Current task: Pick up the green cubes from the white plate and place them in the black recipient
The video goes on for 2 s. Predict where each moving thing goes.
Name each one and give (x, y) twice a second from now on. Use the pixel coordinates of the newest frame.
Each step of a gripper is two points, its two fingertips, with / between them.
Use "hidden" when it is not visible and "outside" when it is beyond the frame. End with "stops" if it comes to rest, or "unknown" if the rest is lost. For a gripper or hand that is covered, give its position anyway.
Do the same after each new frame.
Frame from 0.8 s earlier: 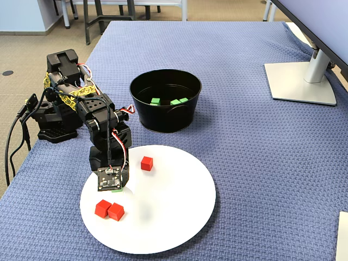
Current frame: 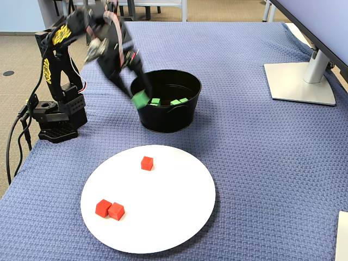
green cube: (140, 99) (163, 75) hidden hidden hidden
gripper: (138, 105)/(140, 105) (163, 78)/(170, 74) (152, 88)/(168, 79) (124, 107)/(125, 107) (124, 115)/(124, 115)

